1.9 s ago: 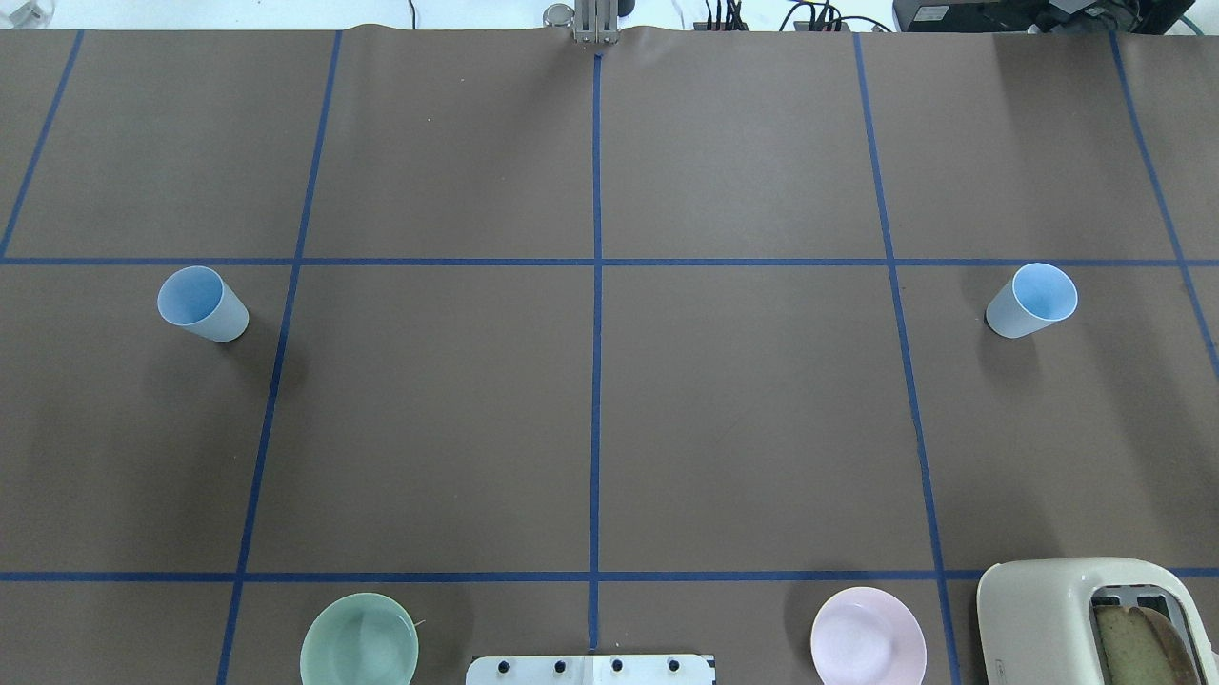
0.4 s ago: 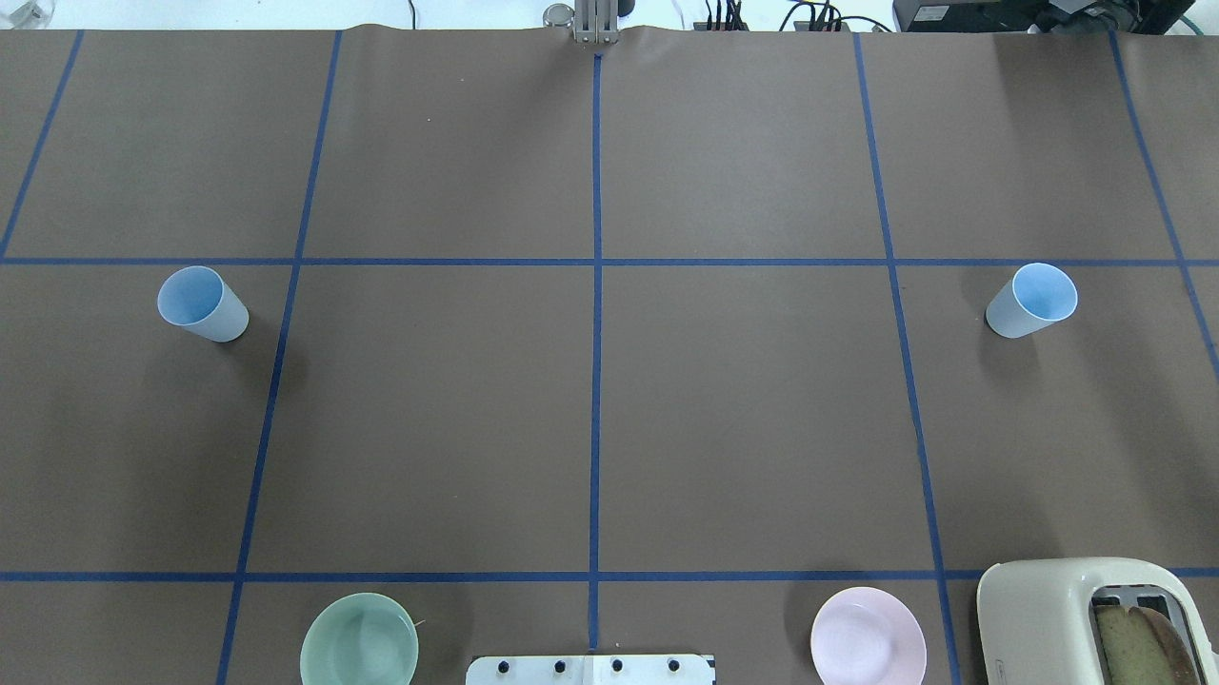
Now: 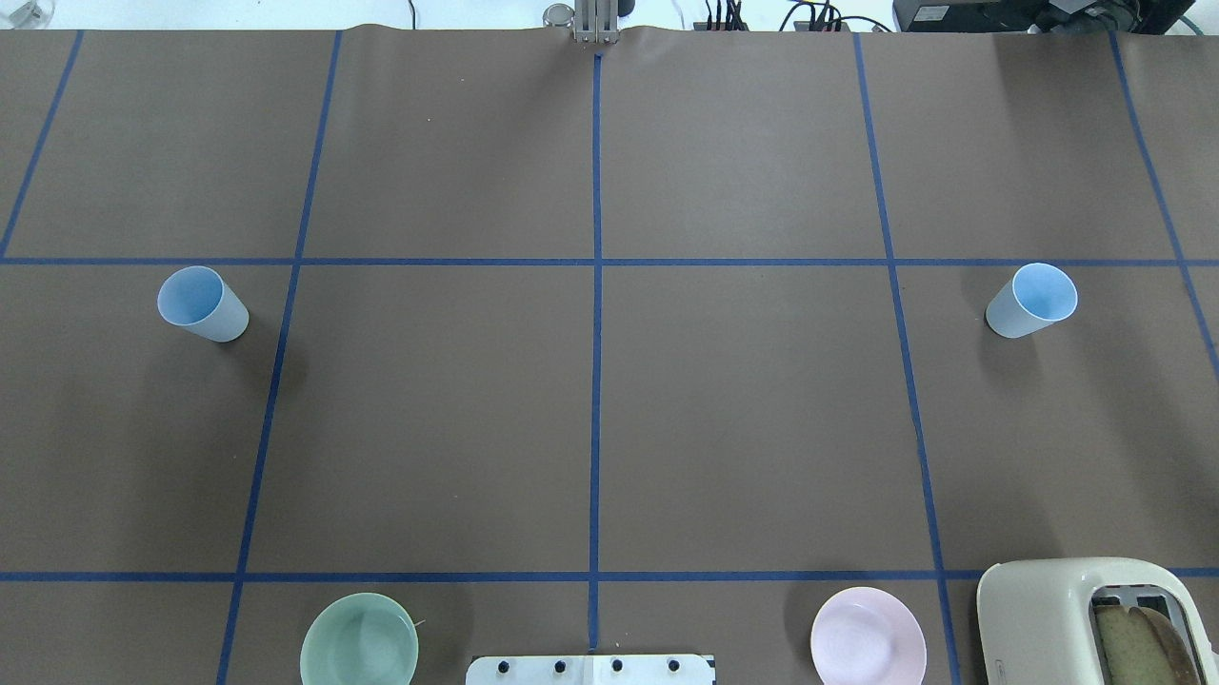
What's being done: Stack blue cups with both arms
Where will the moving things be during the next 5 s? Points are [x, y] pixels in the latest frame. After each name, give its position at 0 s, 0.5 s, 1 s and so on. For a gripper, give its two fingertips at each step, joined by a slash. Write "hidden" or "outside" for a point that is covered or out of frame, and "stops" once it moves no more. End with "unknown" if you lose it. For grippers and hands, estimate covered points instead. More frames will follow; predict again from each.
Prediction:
light blue cup: [202, 304] [202, 304] [202, 304] [202, 304] [202, 304] [202, 304] [202, 304] [202, 304] [223, 293] [273, 267] [359, 252]
robot's left gripper: outside outside outside outside [51, 201]/[121, 202] [139, 254]/[202, 260] [143, 279]/[183, 284] [156, 288]/[187, 292] [178, 290]/[184, 291] [203, 277]/[204, 277] [326, 236]/[328, 236]

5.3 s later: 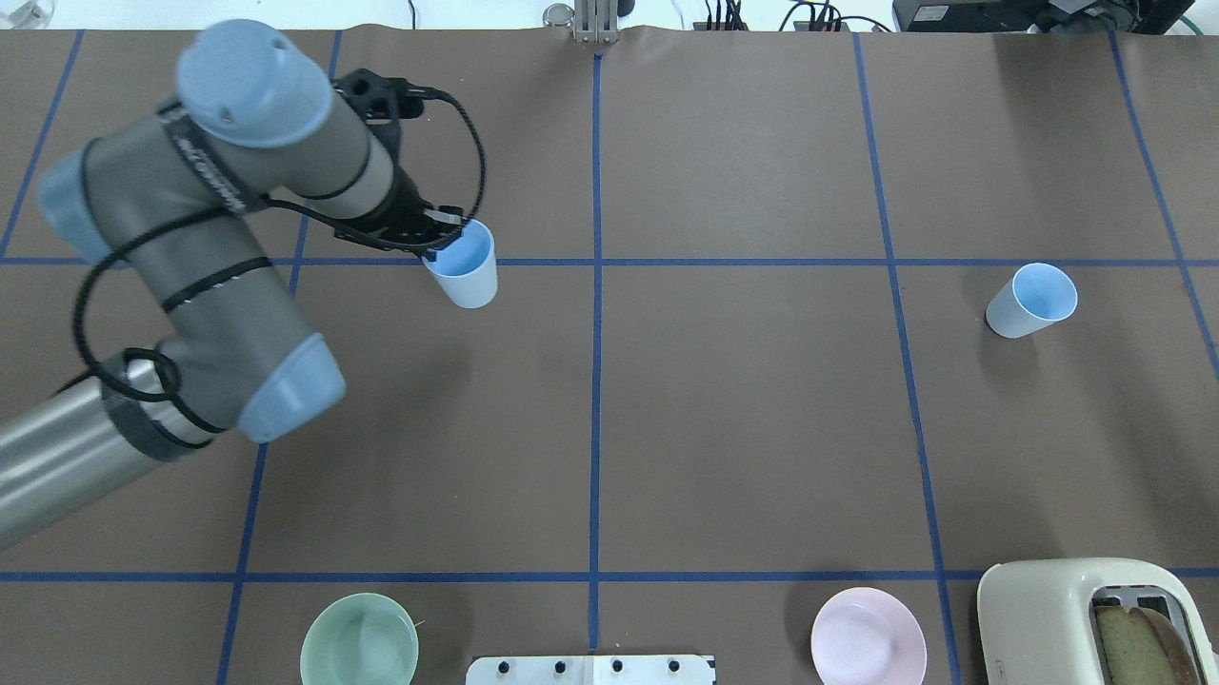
light blue cup: [461, 263] [539, 306] [580, 346] [594, 358] stops
robot's left gripper: [429, 253]/[431, 253] [536, 307]/[537, 307] [556, 338]/[558, 339] [569, 350]/[571, 350] [570, 352]/[572, 352] [555, 349]/[589, 353] [490, 288]/[568, 294] [196, 136]/[273, 159] outside outside outside
robot's right gripper: outside outside outside outside outside outside outside [1168, 207]/outside [1093, 241]/[1164, 232] [1060, 272]/[1125, 261] [1048, 299]/[1099, 289]

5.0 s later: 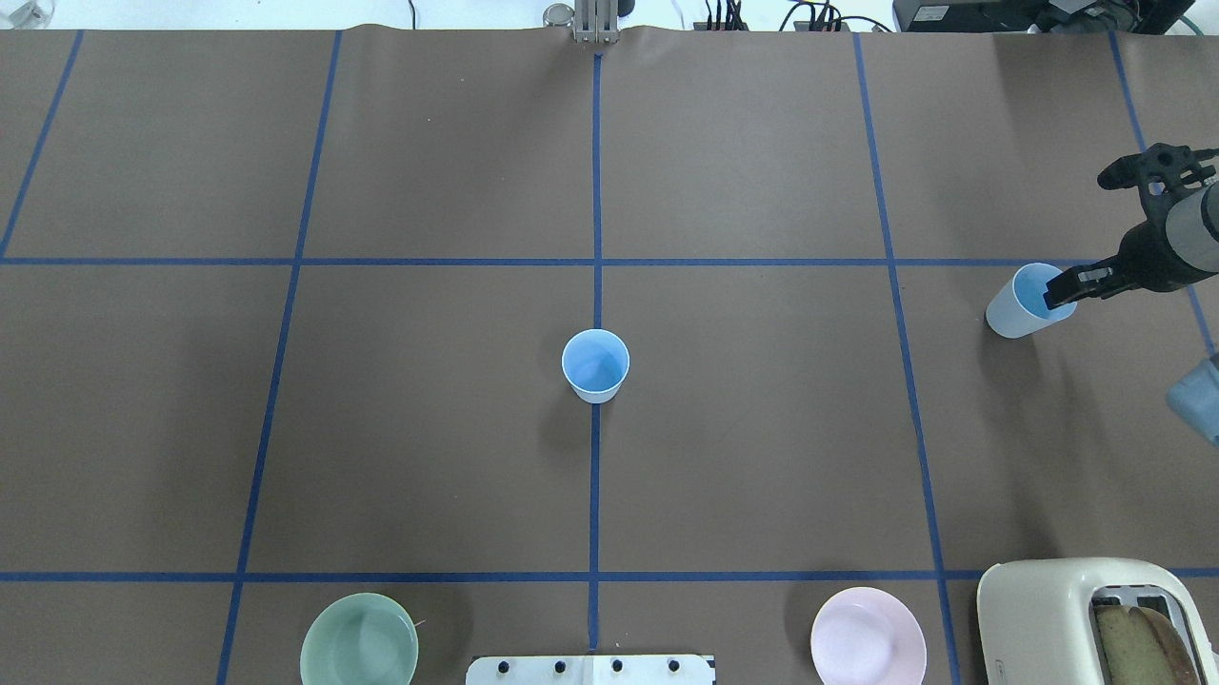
light blue cup: [1030, 301] [1023, 295] [980, 266] [832, 232] [673, 233] [611, 297] [588, 337] [587, 357] stops
robot's right gripper: [1048, 299]/[1099, 289] [1061, 296]/[1063, 296] [1025, 261]/[1026, 261] [906, 188]/[908, 189] [709, 244]/[711, 244] [618, 312]/[619, 313] [627, 339]/[629, 339] [618, 359]/[620, 360] stops

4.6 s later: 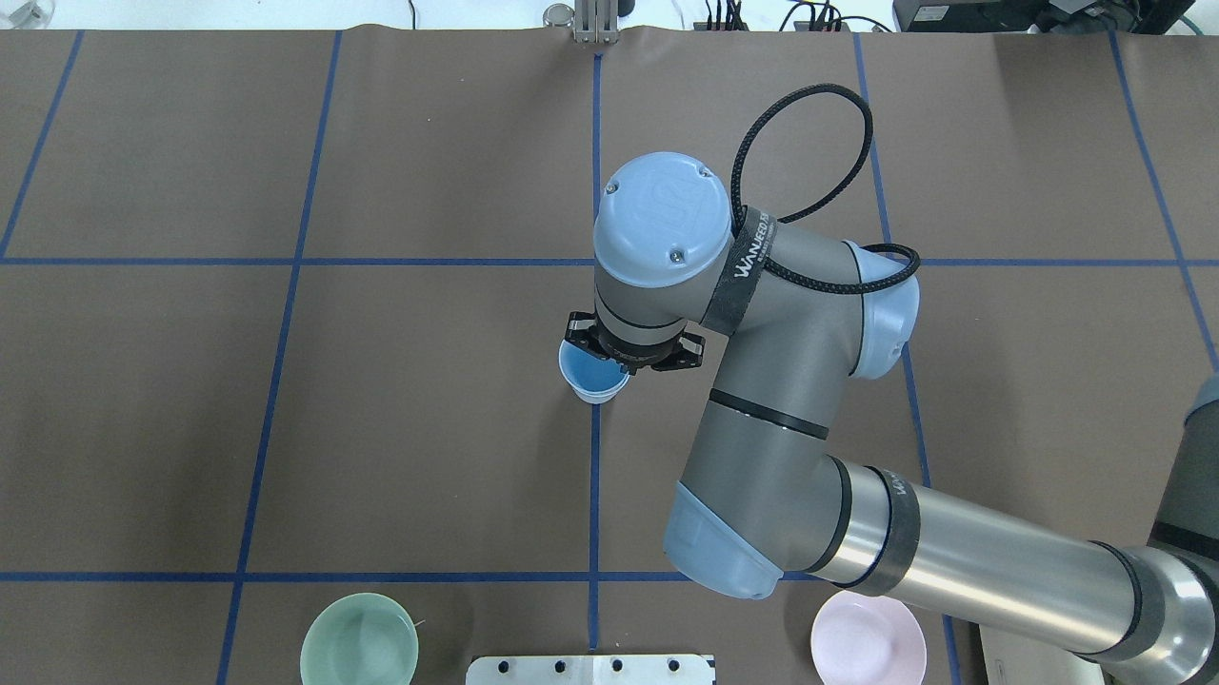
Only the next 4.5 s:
robot's right gripper: [627, 363]/[629, 364] [616, 359]/[620, 360] [596, 327]/[656, 337] [781, 178]/[865, 182] [1120, 148]/[1199, 131] outside outside outside outside outside

